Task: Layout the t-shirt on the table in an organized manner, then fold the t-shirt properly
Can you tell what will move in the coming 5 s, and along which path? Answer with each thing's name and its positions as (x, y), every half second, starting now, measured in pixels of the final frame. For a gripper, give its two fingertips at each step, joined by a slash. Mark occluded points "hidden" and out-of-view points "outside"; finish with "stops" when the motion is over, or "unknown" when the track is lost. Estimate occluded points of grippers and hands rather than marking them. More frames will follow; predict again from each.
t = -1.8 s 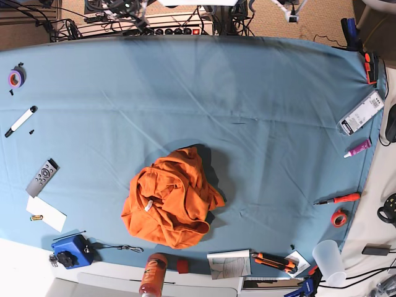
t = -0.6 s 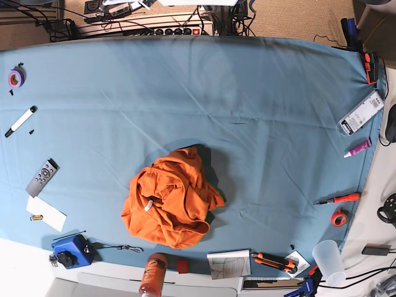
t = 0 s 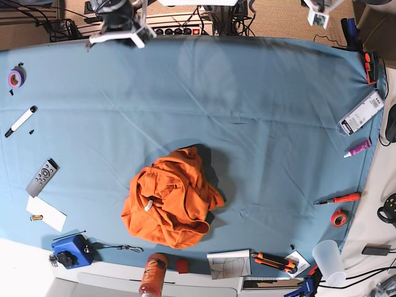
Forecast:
orange t-shirt: (171, 199) (171, 199) (171, 199) (171, 199) (171, 199) (171, 199) (173, 200) (178, 198) (182, 196) (191, 189) (204, 176)
robot's left gripper: (307, 8)/(307, 8) (305, 71)/(300, 69) (296, 103)/(282, 97) (302, 120)/(279, 109) (302, 119)/(278, 109) (301, 119)/(277, 109) (301, 119)/(277, 109) (307, 121)/(282, 112) (311, 117)/(287, 110) (328, 112)/(304, 110) (328, 111)/(304, 109)
robot's right gripper: (129, 39)/(129, 39) (109, 89)/(109, 90) (113, 96)/(99, 103) (133, 149)/(118, 157) (170, 174)/(158, 184) (175, 172)/(165, 179) (174, 204)/(174, 204) (227, 165)/(227, 166) (237, 165)/(236, 165) (274, 147)/(274, 148) (309, 153)/(305, 164)

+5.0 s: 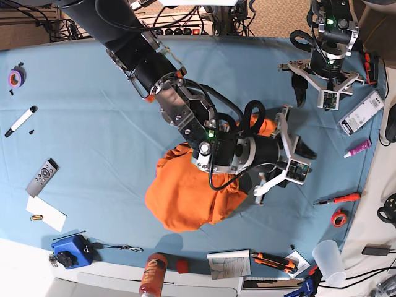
orange t-shirt: (204, 176) (206, 176) (207, 176) (207, 176) (207, 176) (207, 175) (207, 176) (206, 178) (233, 179) (241, 179) (242, 179)
robot's left gripper: (328, 111)/(304, 109) (267, 124)/(245, 107) (236, 134)/(216, 119) (234, 143)/(231, 141) (245, 147)/(225, 137) (235, 139)/(228, 136) (240, 139)/(230, 134) (244, 155)/(243, 155) (339, 181)/(338, 181) (340, 181)/(339, 181) (337, 180)/(335, 180)
robot's right gripper: (309, 153)/(305, 164) (193, 221)/(184, 226) (110, 201)/(101, 204) (109, 170)/(100, 173) (111, 158)/(103, 161) (111, 158)/(103, 161) (111, 158)/(103, 161) (111, 158)/(103, 161) (131, 148)/(124, 153) (162, 160)/(154, 165) (187, 163)/(180, 167)

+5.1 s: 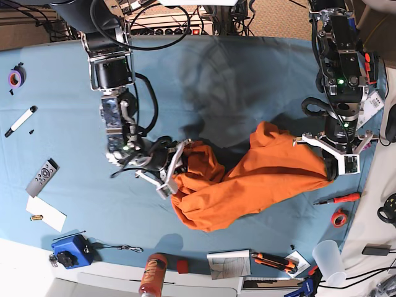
orange t-shirt: (243, 179) (233, 186) (201, 196) (207, 179) (210, 176) (212, 174) (212, 174) (213, 174) (213, 174) (208, 165) (206, 164)
robot's left gripper: (336, 180)/(334, 180) (335, 171)/(334, 171) (337, 167)/(336, 167) (337, 167)/(336, 167) (356, 163)/(355, 163) (347, 158)/(345, 158) (347, 158)/(346, 158) (344, 158)/(343, 158) (344, 158)/(343, 158) (344, 158)/(343, 158) (348, 171)/(341, 171)
robot's right gripper: (189, 161)/(184, 164) (135, 230)/(134, 230) (84, 237)/(83, 237) (104, 235)/(94, 238) (86, 205)/(76, 206) (105, 143)/(96, 145) (102, 152)/(93, 152) (124, 160)/(116, 160) (117, 161)/(116, 161) (89, 120)/(88, 120) (79, 119)/(78, 119)

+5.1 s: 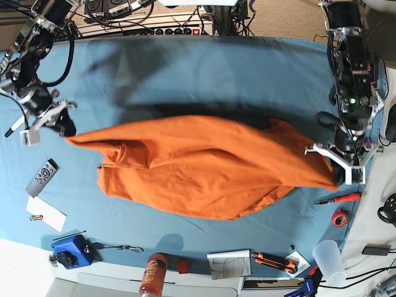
orange t-shirt: (207, 165) (202, 170) (198, 167) (198, 167) (199, 166) (199, 166) (199, 166) (199, 166) (201, 171) (191, 178) (166, 176)
robot's left gripper: (343, 184)/(341, 184) (302, 189)/(294, 187) (316, 206)/(301, 204) (311, 146)/(299, 146) (298, 137)/(287, 138) (280, 142)/(269, 142) (290, 142)/(282, 143) (281, 145)/(274, 145) (285, 152)/(284, 152) (333, 159)/(332, 158) (367, 180)/(366, 180)
robot's right gripper: (77, 128)/(76, 129) (61, 159)/(59, 159) (58, 160)/(56, 160) (61, 153)/(60, 153) (62, 150)/(61, 150) (62, 150)/(61, 150) (62, 150)/(61, 150) (62, 150)/(61, 150) (58, 163)/(57, 163) (45, 206)/(43, 206) (3, 230)/(1, 230)

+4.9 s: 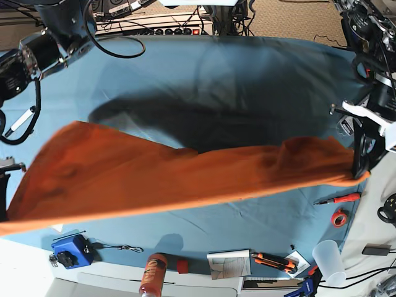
orange t-shirt: (164, 175) (177, 182) (182, 190) (183, 205) (200, 259) (181, 237) (164, 260) (147, 286) (175, 245) (203, 205) (206, 199)
robot's left gripper: (365, 178)/(363, 178) (367, 178)/(366, 178) (360, 190)/(359, 190) (294, 268)/(293, 267) outside (288, 273)/(287, 272) outside outside (291, 252)/(291, 252) (285, 189)/(284, 189) (291, 169)/(290, 169)
robot's right gripper: (7, 225)/(5, 225) (24, 238)/(23, 239) (42, 232)/(40, 232) (68, 272)/(66, 272) outside (54, 266)/(53, 266) (46, 282)/(45, 282) outside (57, 261)/(55, 261) (63, 184)/(62, 184) (71, 173)/(70, 173)

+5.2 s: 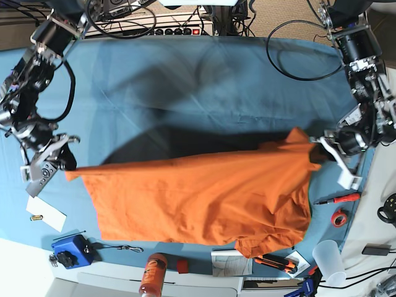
orange t-shirt: (207, 196) (203, 194) (204, 194) (205, 193) (206, 192) (206, 192) (206, 192) (206, 192) (207, 191) (209, 188) (209, 185)
robot's left gripper: (313, 164)/(312, 164) (296, 180)/(293, 179) (316, 191)/(301, 190) (322, 201)/(307, 200) (332, 162)/(312, 154) (314, 159)/(293, 145) (308, 155)/(288, 140) (308, 163)/(289, 149) (299, 145)/(298, 145) (289, 153)/(288, 153) (293, 116)/(292, 115)
robot's right gripper: (77, 163)/(76, 163) (76, 150)/(75, 150) (76, 150)/(75, 150) (76, 150)/(74, 150) (75, 150)/(74, 150) (76, 148)/(75, 148) (76, 148)/(75, 148) (76, 148)/(75, 148) (76, 148)/(74, 148) (67, 165)/(66, 165) (75, 132)/(74, 132)

